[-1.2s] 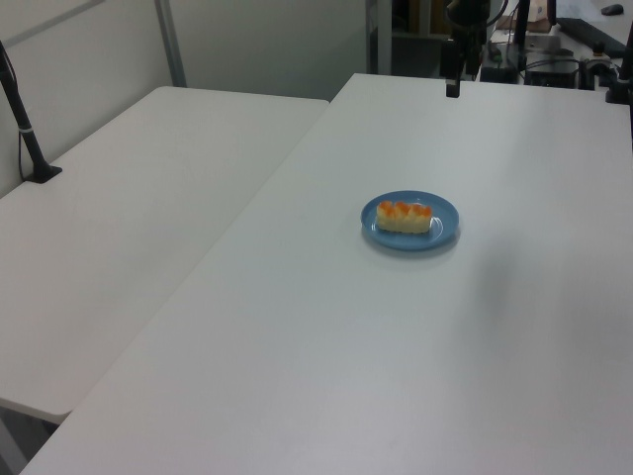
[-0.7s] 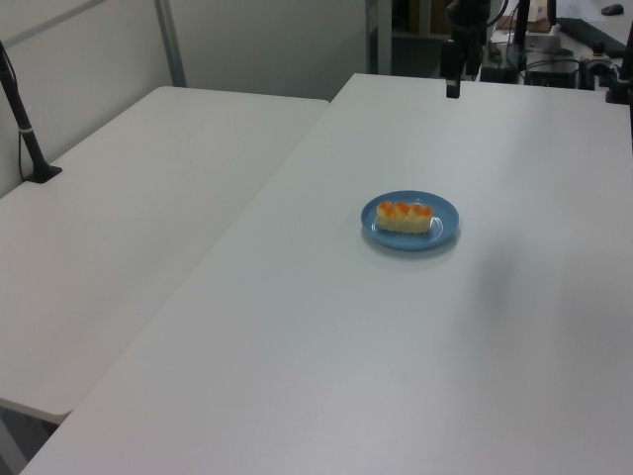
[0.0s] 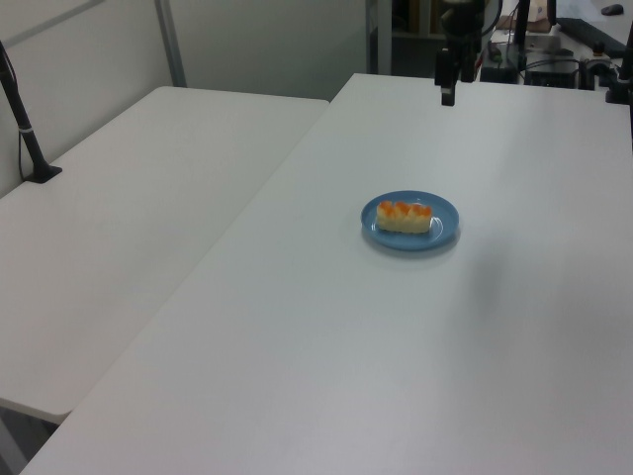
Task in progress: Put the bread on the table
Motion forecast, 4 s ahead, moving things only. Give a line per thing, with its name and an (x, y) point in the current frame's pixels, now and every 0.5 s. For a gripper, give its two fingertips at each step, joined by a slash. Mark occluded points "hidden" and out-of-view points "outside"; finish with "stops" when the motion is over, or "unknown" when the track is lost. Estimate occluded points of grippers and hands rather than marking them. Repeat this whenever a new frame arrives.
bread with orange top: (405, 218) (405, 218) (405, 218) (405, 218) (403, 216) (396, 212) (385, 247) (378, 268) (376, 272)
gripper: (467, 83)/(449, 105) (436, 129)/(419, 151) (423, 172)/(409, 197) (414, 199)/(401, 224) (408, 216)/(402, 227) (399, 210)/(395, 218) (390, 245)/(385, 255) (387, 251)/(373, 276) (381, 213)/(364, 240)

